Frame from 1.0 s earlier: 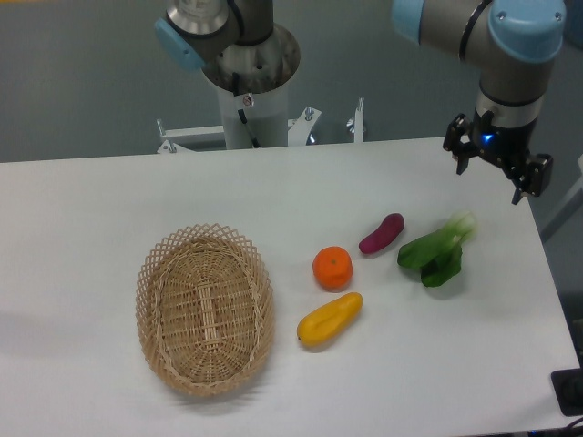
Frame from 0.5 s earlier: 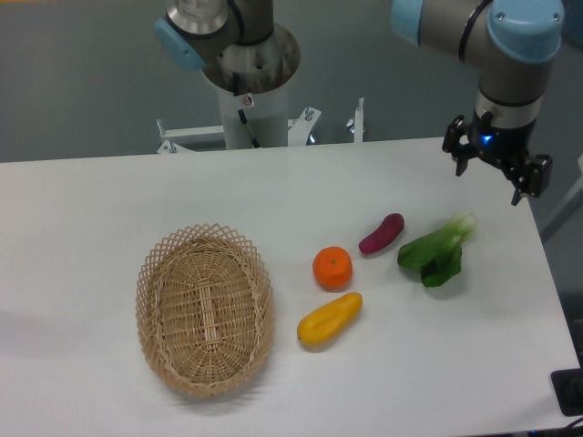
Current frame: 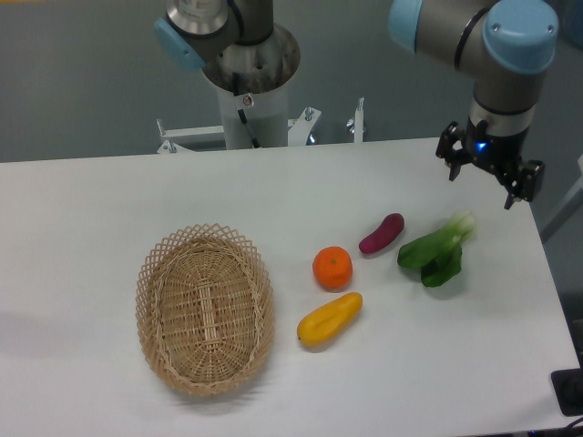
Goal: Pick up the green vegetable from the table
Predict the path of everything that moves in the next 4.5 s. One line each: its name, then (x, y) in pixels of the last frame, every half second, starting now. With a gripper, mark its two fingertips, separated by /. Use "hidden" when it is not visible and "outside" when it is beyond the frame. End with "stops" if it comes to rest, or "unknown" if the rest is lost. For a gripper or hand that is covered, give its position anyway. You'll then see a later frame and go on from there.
green bok choy: (438, 250) (438, 250) (438, 250) (438, 250) (439, 250) (443, 251) (448, 251) (450, 253) (426, 265) (416, 269)
gripper: (507, 204)/(457, 178) (497, 226)/(450, 201) (496, 224)/(460, 193) (482, 231)/(445, 202) (470, 241)/(433, 216) (467, 242)/(441, 226) (470, 241)/(451, 228) (485, 241)/(461, 230) (450, 257)/(421, 248) (443, 261)/(414, 252)

